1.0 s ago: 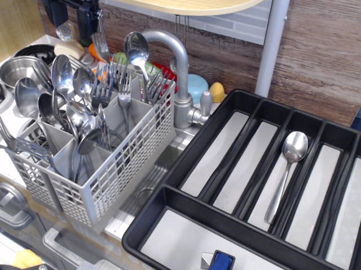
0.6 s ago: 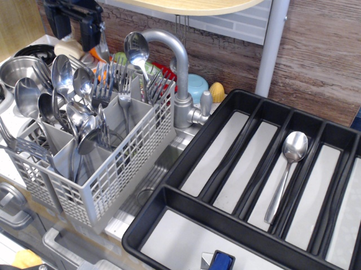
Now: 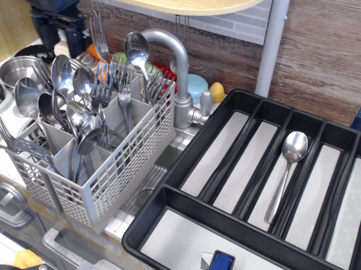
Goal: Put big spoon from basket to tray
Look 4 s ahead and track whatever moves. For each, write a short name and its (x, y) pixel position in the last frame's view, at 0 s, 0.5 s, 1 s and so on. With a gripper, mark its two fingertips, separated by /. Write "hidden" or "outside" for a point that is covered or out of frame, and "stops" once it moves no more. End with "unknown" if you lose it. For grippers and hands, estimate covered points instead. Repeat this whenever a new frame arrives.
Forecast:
big metal spoon: (71, 100) (71, 100) (67, 102) (74, 75) (81, 47) (127, 41) (174, 35) (200, 77) (215, 118)
black robot gripper: (52, 46)/(77, 57) (49, 59)/(66, 62) (50, 75)/(60, 76) (64, 42)/(73, 44) (78, 10)/(86, 11) outside outside (173, 38)/(183, 38) (183, 84)/(193, 83)

